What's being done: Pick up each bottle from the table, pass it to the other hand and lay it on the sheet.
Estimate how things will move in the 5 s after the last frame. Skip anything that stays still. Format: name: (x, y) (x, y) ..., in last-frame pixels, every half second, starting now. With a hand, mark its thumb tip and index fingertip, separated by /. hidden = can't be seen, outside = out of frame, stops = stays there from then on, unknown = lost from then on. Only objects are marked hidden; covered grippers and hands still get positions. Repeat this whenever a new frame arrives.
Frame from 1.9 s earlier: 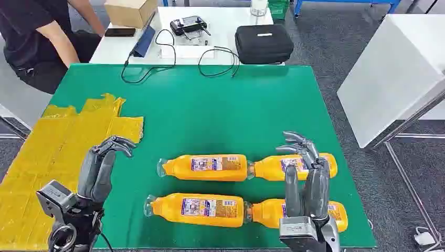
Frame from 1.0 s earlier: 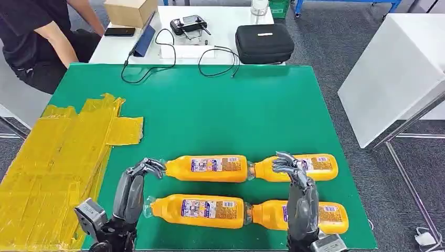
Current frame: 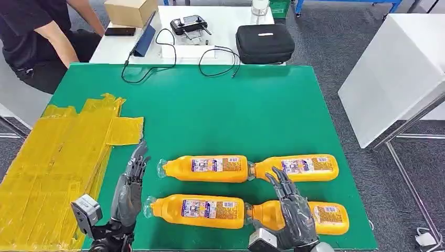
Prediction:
orange juice bottle: (300, 216) (300, 216) (302, 214) (304, 217) (307, 219) (307, 219) (305, 217) (300, 215) (290, 208) (299, 175) (287, 152)
left robot hand: (138, 178)/(145, 141) (136, 181)/(143, 144) (130, 183)/(137, 146) (125, 185)/(132, 147) (120, 187)/(127, 148) (117, 187)/(124, 149) (115, 185)/(123, 146) (114, 185)/(119, 145) (119, 192)/(118, 148) (138, 186)/(135, 143) (150, 182)/(147, 140)
right robot hand: (255, 223)/(267, 174) (263, 228)/(270, 179) (277, 231)/(289, 188) (287, 234)/(300, 192) (298, 237)/(311, 196) (304, 237)/(317, 197) (303, 233)/(315, 201) (300, 232)/(310, 202) (288, 230)/(303, 199) (281, 195)/(314, 175) (264, 173)/(304, 156)

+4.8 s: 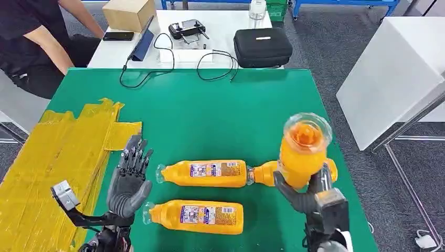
orange juice bottle: (304, 155) (261, 149) (218, 143) (184, 134) (167, 129) (154, 132) (141, 145) (129, 158) (129, 158) (135, 150) (138, 147)
left robot hand: (149, 183)/(145, 141) (152, 181)/(150, 140) (156, 179)/(155, 140) (160, 175)/(158, 137) (157, 169)/(153, 133) (148, 163)/(146, 129) (140, 161)/(137, 126) (132, 160)/(129, 124) (133, 159)/(129, 124) (141, 152)/(138, 121) (145, 148)/(144, 125)
right robot hand: (276, 174)/(321, 162) (246, 171)/(278, 149) (216, 169)/(235, 136) (195, 159)/(202, 123) (184, 152)/(189, 119) (172, 154)/(177, 121) (161, 166)/(165, 130) (152, 178)/(153, 139) (152, 177)/(153, 139) (158, 171)/(157, 132) (161, 168)/(160, 128)

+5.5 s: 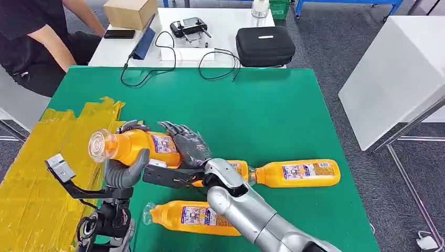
orange juice bottle: (138, 148) (136, 155) (130, 154) (85, 143) (82, 156) (99, 155) (107, 155) (109, 157) (110, 160) (110, 160) (106, 150)
orange juice bottle: (196, 216) (196, 216) (196, 216) (196, 216) (196, 216) (196, 216) (196, 216) (196, 216) (193, 214) (189, 211) (193, 198)
left robot hand: (145, 150)/(145, 126) (145, 158)/(142, 132) (139, 158)/(135, 131) (99, 162)/(100, 121) (113, 174)/(118, 143) (118, 175)/(119, 146) (116, 175)/(117, 148) (110, 168)/(103, 137) (100, 160)/(87, 124) (88, 156)/(74, 115) (95, 166)/(91, 127)
right robot hand: (159, 171)/(159, 123) (163, 178)/(163, 132) (165, 180)/(165, 135) (167, 192)/(163, 145) (178, 215)/(174, 164) (191, 225)/(185, 177) (197, 231)/(190, 187) (199, 234)/(194, 195) (197, 232)/(196, 197) (194, 227)/(193, 195) (202, 225)/(204, 186)
human hand: outside outside outside outside outside outside outside outside outside (74, 51)/(79, 58) (90, 106)/(84, 119)

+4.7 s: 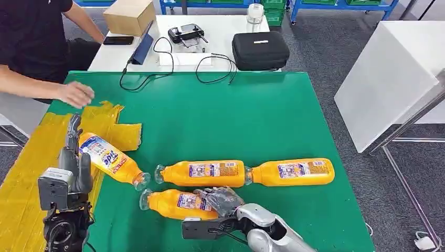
orange juice bottle: (110, 160) (103, 144) (93, 112) (52, 73) (63, 59) (88, 52) (98, 49) stops
orange juice bottle: (189, 205) (196, 193) (209, 170) (207, 146) (180, 146) (148, 151) (121, 170) (115, 171) (115, 173) (115, 172) (84, 159)
left robot hand: (86, 154)/(77, 116) (101, 174)/(101, 134) (124, 186)/(130, 150) (141, 192)/(145, 151) (142, 186)/(143, 149) (139, 179)/(138, 146) (127, 173)/(128, 133) (118, 174)/(124, 142) (118, 173)/(117, 146) (114, 168)/(108, 145) (98, 169)/(92, 136)
right robot hand: (195, 222)/(195, 191) (207, 227)/(211, 182) (216, 210)/(226, 161) (214, 186)/(226, 140) (194, 183)/(201, 138) (170, 184)/(170, 139) (152, 198)/(143, 153) (149, 202)/(138, 156) (148, 203)/(138, 157) (157, 205)/(151, 154) (176, 191)/(184, 145)
human hand: (89, 88)/(94, 96) (90, 117)/(77, 134) (78, 97)/(67, 115) (62, 86)/(61, 100) (74, 79)/(77, 92) (94, 71)/(99, 85) (83, 45)/(85, 54) outside outside outside outside

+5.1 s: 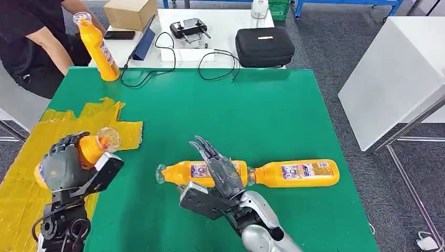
orange juice bottle: (78, 157) (81, 166) (90, 171) (96, 161) (97, 161) (99, 161) (99, 161) (84, 140) (74, 110) (74, 83) (74, 57)
orange juice bottle: (204, 173) (204, 173) (204, 173) (204, 173) (204, 173) (204, 173) (204, 173) (203, 171) (197, 164) (189, 154) (180, 144)
left robot hand: (95, 169)/(88, 134) (99, 175)/(97, 141) (104, 178)/(104, 145) (108, 175)/(103, 143) (95, 166)/(86, 133) (82, 157)/(69, 124) (79, 150)/(66, 116) (80, 147)/(68, 112) (91, 153)/(82, 119) (110, 164)/(105, 133) (130, 176)/(128, 146)
right robot hand: (180, 188)/(191, 143) (183, 190)/(191, 142) (182, 187)/(188, 145) (186, 185)/(193, 149) (192, 186)/(201, 152) (199, 188)/(208, 155) (203, 187)/(212, 155) (205, 184)/(212, 156) (203, 180)/(210, 152) (198, 177)/(207, 144) (193, 173)/(203, 136)
human hand: outside outside outside outside outside (76, 57)/(81, 63) (81, 111)/(67, 123) (68, 137)/(54, 157) (59, 114)/(55, 134) (62, 87)/(62, 102) (65, 60)/(68, 70)

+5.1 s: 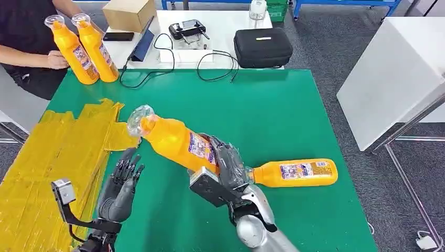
orange juice bottle: (179, 142) (164, 148) (149, 153) (135, 159) (125, 165) (123, 166) (120, 168) (116, 170) (113, 172) (110, 173) (110, 173)
left robot hand: (133, 178)/(133, 149) (138, 178)/(135, 148) (143, 177)/(137, 146) (145, 178)/(137, 144) (137, 181)/(130, 139) (134, 182)/(131, 144) (132, 182)/(129, 149) (130, 179)/(128, 147) (127, 176)/(127, 145) (125, 174)/(126, 145) (125, 174)/(122, 152)
right robot hand: (192, 173)/(202, 134) (182, 177)/(189, 138) (173, 181)/(177, 141) (164, 186)/(164, 144) (156, 191)/(155, 149) (154, 193)/(152, 151) (152, 194)/(149, 153) (148, 195)/(145, 155) (145, 196)/(142, 157) (142, 197)/(139, 158) (142, 197)/(138, 158)
human hand: (65, 54)/(70, 63) outside outside outside (58, 90)/(60, 97) outside outside outside outside outside outside

